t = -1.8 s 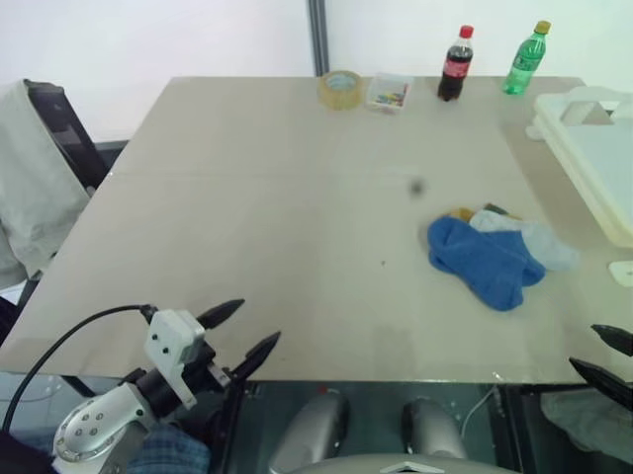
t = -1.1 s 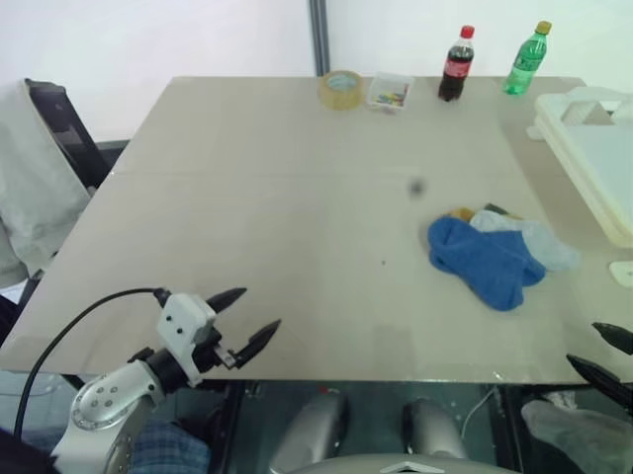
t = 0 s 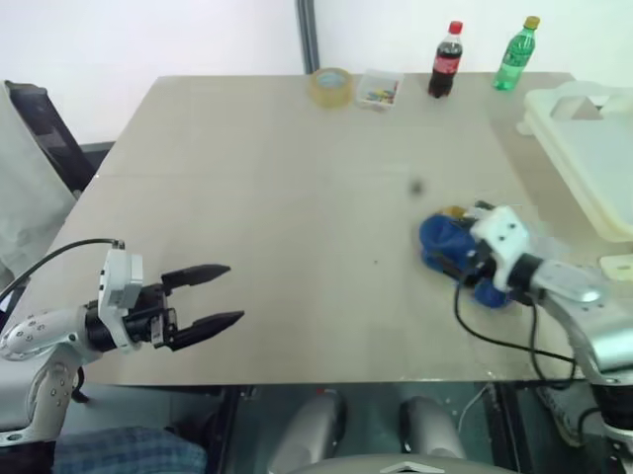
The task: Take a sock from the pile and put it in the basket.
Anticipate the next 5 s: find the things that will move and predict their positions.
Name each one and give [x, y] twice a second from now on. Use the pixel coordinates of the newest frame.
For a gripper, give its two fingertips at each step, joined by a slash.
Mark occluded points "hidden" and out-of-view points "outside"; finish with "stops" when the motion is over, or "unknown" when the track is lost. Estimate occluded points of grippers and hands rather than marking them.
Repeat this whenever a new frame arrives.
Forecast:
blue sock: [468, 260] [458, 257] [405, 277] [340, 305] [345, 295] [348, 291] [341, 300] [339, 299] [345, 298] stops
blue sock: [481, 253] [470, 249] [465, 247] [461, 246] [462, 246] [463, 246] [460, 246] [458, 246] [460, 246] [460, 248] [451, 245]
left gripper: [231, 268]/[244, 313] [236, 261]/[251, 305] [237, 257]/[254, 300] [232, 262]/[250, 304] [232, 261]/[250, 303] [239, 254]/[257, 296] [238, 257]/[256, 297] [236, 260]/[254, 300] [246, 251]/[262, 292] [249, 253]/[264, 294] [250, 256]/[264, 299]
right gripper: [455, 220]/[431, 255] [438, 234]/[423, 252] [373, 258]/[364, 268] [299, 302]/[295, 313] [337, 275]/[337, 305] [346, 272]/[340, 299] [337, 283]/[335, 313] [334, 282]/[336, 313] [410, 246]/[399, 269] [434, 238]/[425, 249] [424, 231]/[420, 237]

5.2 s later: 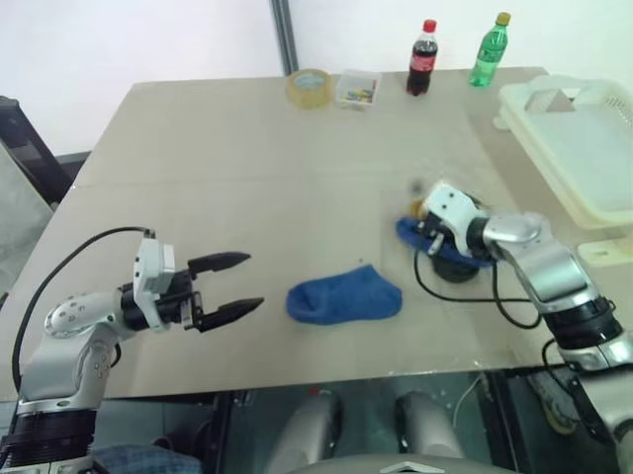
blue sock: [445, 243] [358, 232] [321, 227] [318, 227] [318, 227] [318, 227] [318, 228] [323, 228] [331, 230] [338, 244] [342, 275]
left gripper: [251, 256]/[264, 299] [251, 262]/[265, 305] [252, 248]/[270, 282] [261, 215]/[286, 237] [268, 224]/[292, 248] [265, 225]/[287, 235] [278, 226]/[283, 228] [276, 239]/[278, 242] [277, 250]/[279, 252] [275, 267]/[277, 270] [288, 293]/[289, 296]
right gripper: [420, 224]/[416, 229] [330, 216]/[327, 224] [329, 208]/[318, 226] [381, 220]/[366, 234] [348, 226]/[344, 230] [357, 229]/[354, 232] [357, 231]/[354, 234] [363, 224]/[360, 227] [378, 219]/[376, 223] [389, 234]/[387, 237] [388, 265]/[386, 268]

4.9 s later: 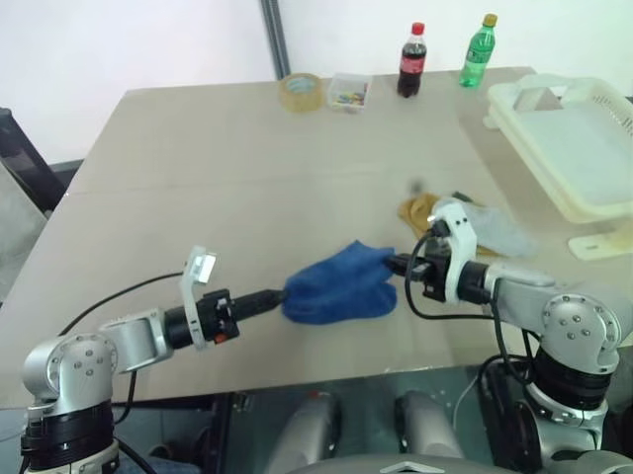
blue sock: [341, 273] [347, 283] [349, 283] [350, 292] [346, 292] [348, 294] [350, 294] stops
left gripper: [286, 293]/[287, 296] [297, 290]/[299, 294] [295, 284]/[297, 287] [291, 289]/[293, 292] [290, 292]/[292, 295] [295, 294]/[297, 296] [297, 294]/[299, 297] [299, 297]/[301, 300] [300, 297]/[302, 300] [302, 302]/[304, 304] [288, 302]/[299, 308]
right gripper: [387, 260]/[385, 263] [393, 286]/[391, 289] [393, 286]/[391, 289] [400, 297]/[398, 300] [389, 291]/[387, 294] [392, 294]/[390, 297] [396, 294]/[393, 298] [409, 285]/[397, 294] [391, 260]/[377, 279] [371, 271]/[361, 295] [366, 280]/[358, 305]

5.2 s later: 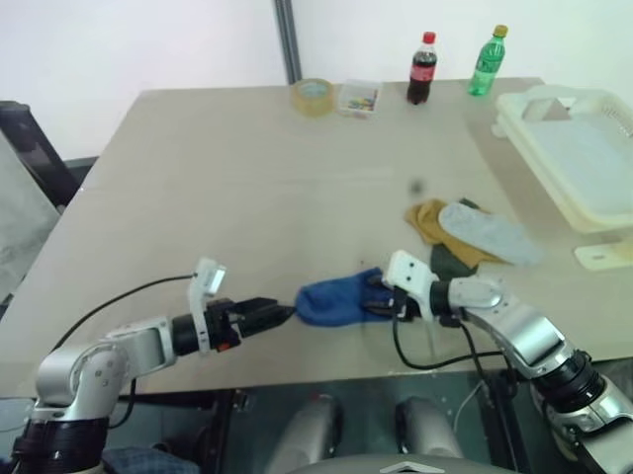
blue sock: [352, 301] [356, 301] [358, 296] [370, 286] [388, 283] [382, 280] [366, 277] stops
blue sock: [352, 297] [356, 297] [358, 292] [370, 282] [388, 279] [382, 276] [366, 274] stops
left gripper: [279, 301]/[296, 309] [323, 292]/[329, 294] [335, 281]/[339, 283] [355, 258]/[358, 261] [374, 257]/[378, 259] [367, 253]/[370, 256] [354, 251]/[357, 254] [372, 248]/[375, 250] stops
right gripper: [367, 280]/[360, 306] [367, 281]/[360, 306] [365, 278]/[358, 302] [371, 275]/[365, 296] [398, 272]/[390, 292] [388, 271]/[381, 291] [371, 265]/[364, 285] [390, 262]/[381, 282] [402, 253]/[383, 271] [397, 257]/[371, 269] [388, 273]/[367, 280]

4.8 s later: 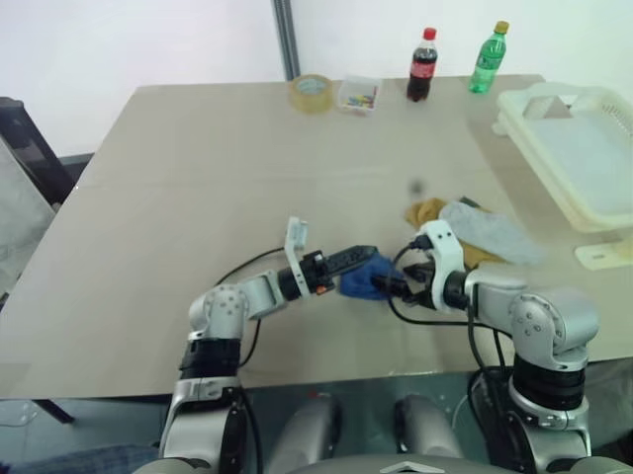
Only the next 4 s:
blue sock: [371, 276] [361, 276] [403, 250] [459, 218] [531, 183] [593, 170] [607, 170] [615, 174] [610, 176]
blue sock: [371, 274] [361, 274] [403, 248] [459, 216] [531, 181] [593, 168] [607, 168] [615, 172] [610, 174]
left gripper: [375, 248]/[378, 250] [372, 248]/[375, 250] [374, 236]/[387, 251] [377, 222]/[402, 253] [394, 205]/[422, 243] [415, 191]/[445, 231] [418, 189]/[448, 229] [402, 200]/[432, 238] [318, 267]/[348, 301]
right gripper: [402, 270]/[371, 279] [369, 277]/[360, 281] [410, 255]/[406, 258] [470, 225]/[466, 228] [535, 187]/[531, 190] [590, 168]/[586, 172] [605, 153]/[597, 162] [533, 183]/[503, 204] [525, 276]/[496, 305]

